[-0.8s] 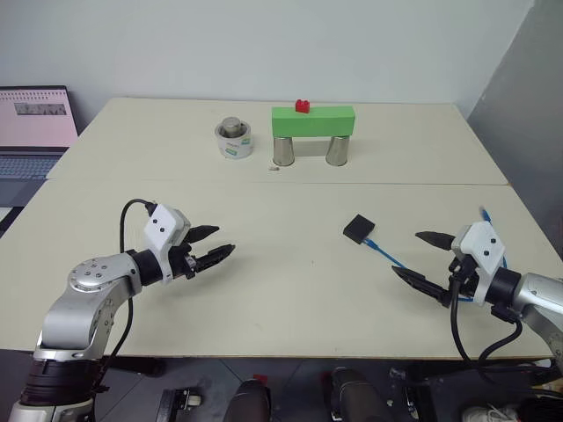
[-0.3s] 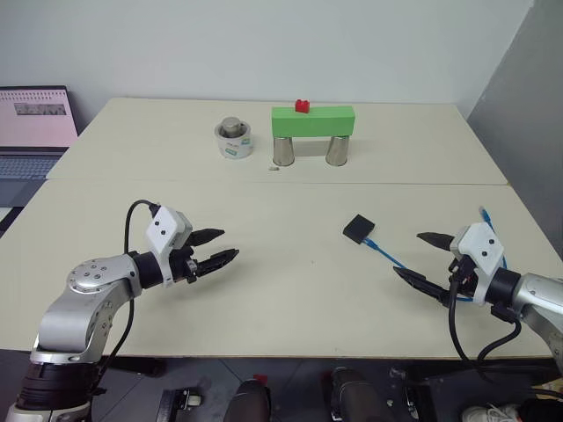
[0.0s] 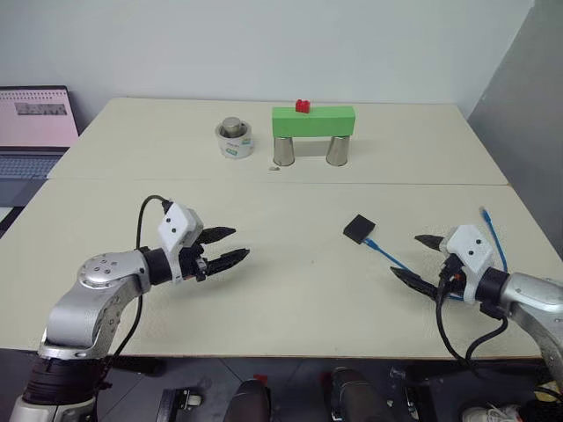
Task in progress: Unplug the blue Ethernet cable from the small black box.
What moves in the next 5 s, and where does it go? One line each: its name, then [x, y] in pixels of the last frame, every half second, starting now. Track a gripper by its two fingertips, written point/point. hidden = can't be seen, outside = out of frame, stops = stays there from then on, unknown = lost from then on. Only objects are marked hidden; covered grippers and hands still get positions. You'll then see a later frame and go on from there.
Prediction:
small black box: [359, 229] [359, 229] [358, 228] [323, 226] [294, 239] [288, 240] [290, 244] [293, 251] stops
blue Ethernet cable: [452, 267] [452, 267] [451, 267] [429, 252] [406, 251] [402, 251] [403, 255] [403, 257] stops
left gripper: [237, 230]/[250, 251] [261, 236]/[270, 259] [266, 238]/[276, 261] [271, 230]/[280, 246] [289, 238]/[295, 252] [291, 241]/[293, 250] [291, 245]/[292, 253] [294, 250]/[294, 259] [295, 252]/[295, 262] stops
right gripper: [414, 237]/[390, 267] [386, 234]/[366, 255] [371, 239]/[365, 247] [341, 232]/[341, 238] [317, 238]/[317, 246] [311, 238]/[311, 246] [328, 248]/[326, 270] [323, 246]/[320, 269] [312, 250]/[309, 268] [312, 257]/[309, 268] [313, 258]/[310, 266]

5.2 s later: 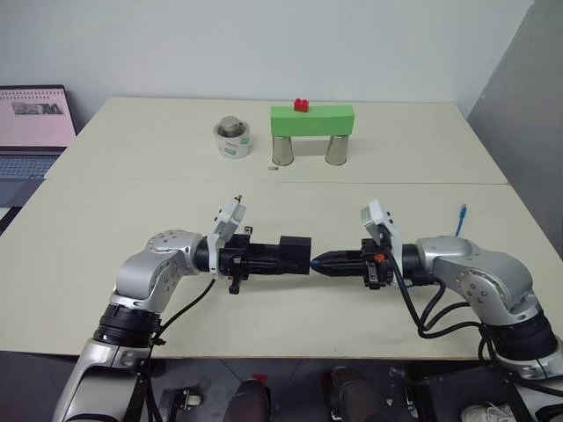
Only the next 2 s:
small black box: [295, 255] [280, 257] [256, 238] [220, 204] [207, 194]
blue Ethernet cable: [399, 259] [429, 245] [445, 242] [450, 243] [451, 244]
left gripper: [295, 253]/[295, 264] [282, 255]/[283, 264] [257, 235]/[260, 242] [220, 201]/[226, 207] [206, 192]/[213, 196]
right gripper: [313, 258]/[311, 266] [356, 210]/[355, 214] [358, 201]/[352, 212] [332, 202]/[320, 226] [322, 204]/[308, 232]

